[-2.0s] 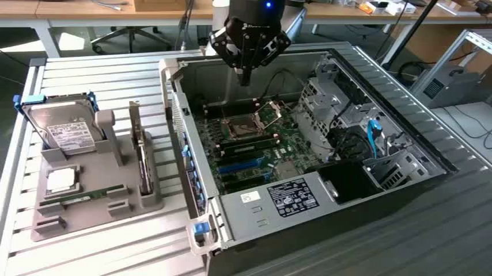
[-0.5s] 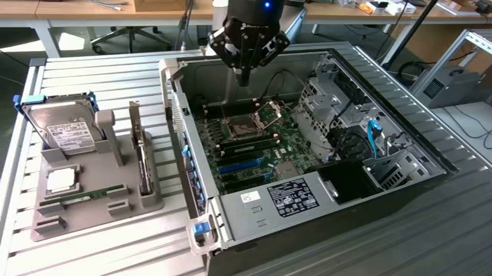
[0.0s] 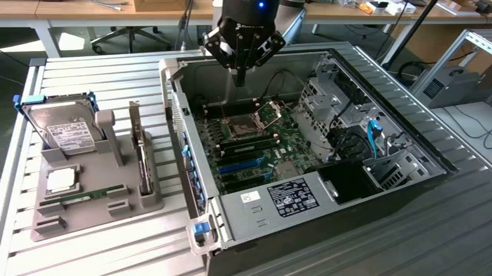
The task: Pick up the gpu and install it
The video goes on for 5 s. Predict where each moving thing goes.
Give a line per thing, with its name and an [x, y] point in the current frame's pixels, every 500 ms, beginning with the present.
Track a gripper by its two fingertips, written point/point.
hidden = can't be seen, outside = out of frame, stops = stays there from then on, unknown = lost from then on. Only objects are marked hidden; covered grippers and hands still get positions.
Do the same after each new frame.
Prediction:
gripper: [238, 79]/[238, 79] [232, 80]/[231, 80] [225, 81]/[224, 81] [217, 82]/[216, 82] [212, 82]/[212, 82] [209, 83]/[209, 83] [207, 83]/[206, 83] [203, 84]/[202, 84] [194, 85]/[194, 85] [185, 86]/[184, 86] [176, 87]/[176, 87]

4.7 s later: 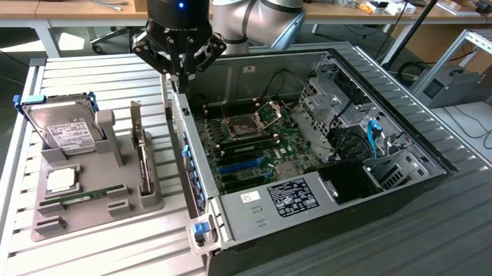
gripper: [181, 86]/[181, 86] [173, 87]/[173, 87] [163, 89]/[163, 89] [153, 90]/[152, 90] [141, 92]/[140, 92] [138, 92]/[138, 92] [139, 93]/[138, 93] [139, 97]/[139, 97] [140, 101]/[139, 101] [140, 104]/[139, 104] [140, 106]/[140, 106]

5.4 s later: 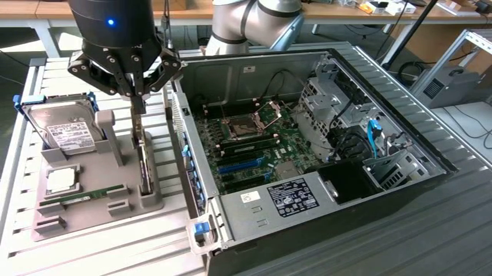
gripper: [138, 107]/[138, 107] [132, 108]/[132, 108] [133, 112]/[132, 112] [133, 115]/[132, 115] [133, 115]/[132, 115] [133, 115]/[132, 115] [134, 115]/[131, 115] [141, 114]/[124, 116] [147, 113]/[118, 116] [147, 116]/[119, 119] [148, 121]/[121, 124]

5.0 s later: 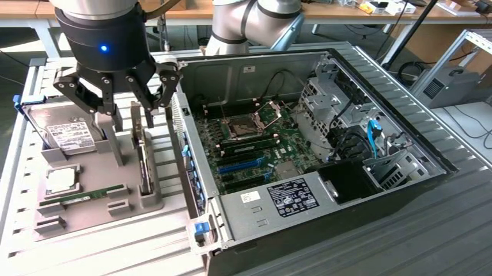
gripper: [148, 121]/[121, 124] [149, 123]/[121, 127] [149, 125]/[122, 129] [149, 130]/[123, 133] [150, 134]/[124, 137] [150, 137]/[125, 141] [151, 142]/[126, 146] [152, 146]/[127, 150] [152, 148]/[128, 152] stops

